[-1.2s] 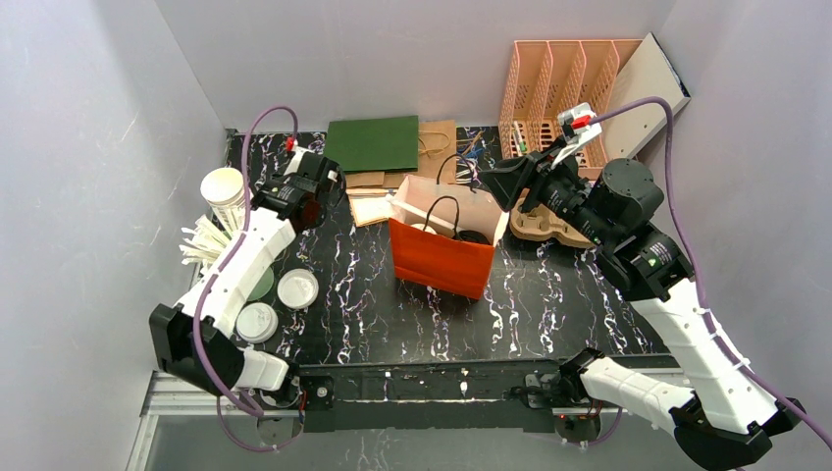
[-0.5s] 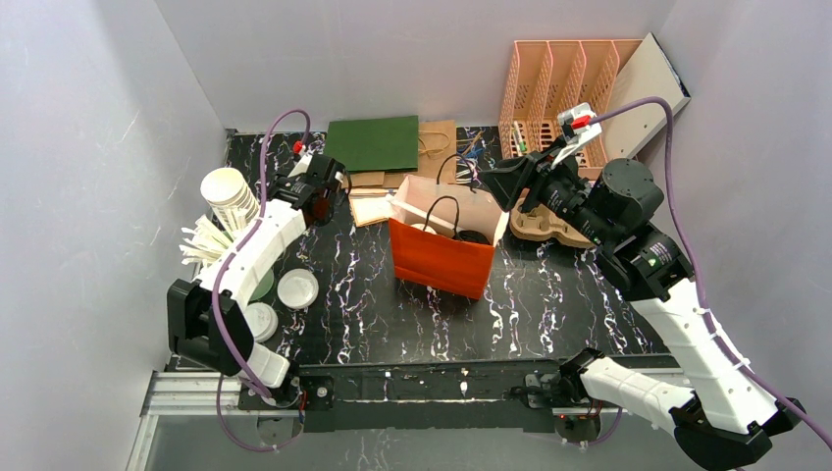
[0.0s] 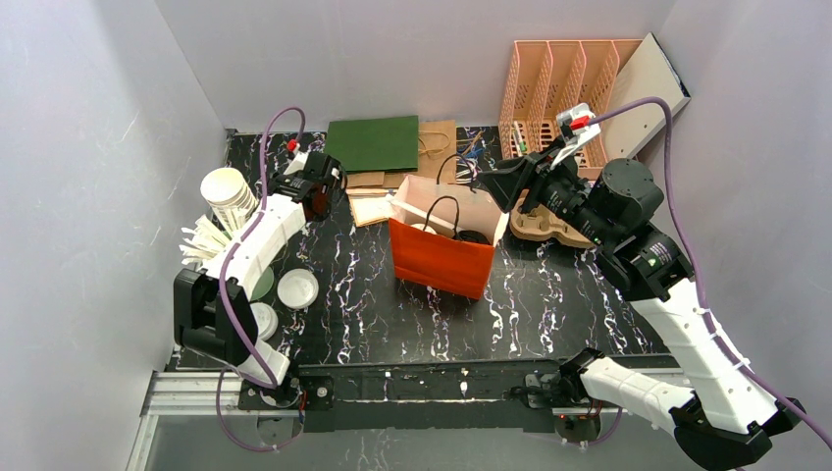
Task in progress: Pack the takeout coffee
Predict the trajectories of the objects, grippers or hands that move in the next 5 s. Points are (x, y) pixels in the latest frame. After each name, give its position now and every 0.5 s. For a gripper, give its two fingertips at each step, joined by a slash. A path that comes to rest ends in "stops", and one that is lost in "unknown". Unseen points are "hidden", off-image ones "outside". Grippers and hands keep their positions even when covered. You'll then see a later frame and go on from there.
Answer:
white wrapped straw: hidden hidden hidden (213, 129) (285, 107) (354, 114) (375, 129) (390, 151) (395, 175) (407, 201) (418, 217)
left gripper: (343, 177)/(337, 189) (329, 161)/(323, 173) (291, 133)/(287, 143) (204, 123)/(201, 131) (256, 82)/(251, 92) (318, 83)/(313, 94) (349, 101)/(343, 111) (362, 120)/(356, 128) (376, 145)/(369, 153) (392, 155)/(369, 143) (373, 165)/(342, 140)

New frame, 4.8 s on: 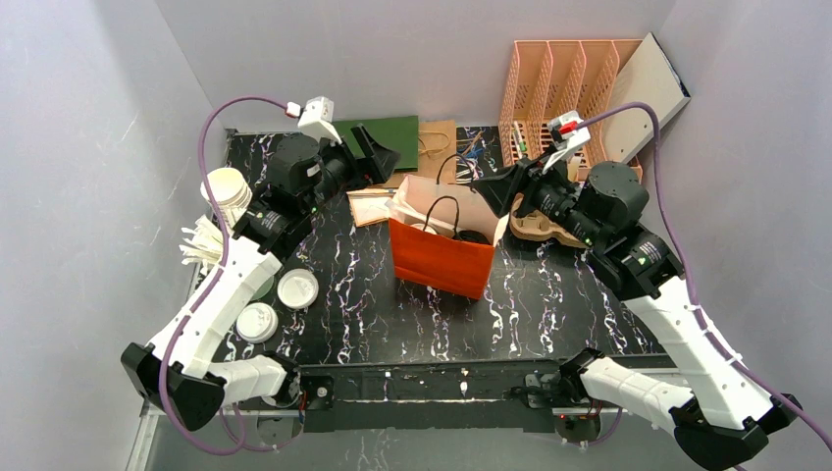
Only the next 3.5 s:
left gripper: (399, 156)/(363, 127) (352, 178)/(324, 153) (331, 205)/(307, 174) (330, 218)/(310, 185) (333, 242)/(320, 211) (327, 254)/(321, 225) stops
right gripper: (472, 183)/(498, 170) (492, 189)/(521, 166) (538, 192)/(563, 155) (544, 211)/(566, 177) (538, 241)/(549, 213) (533, 257)/(541, 230) stops

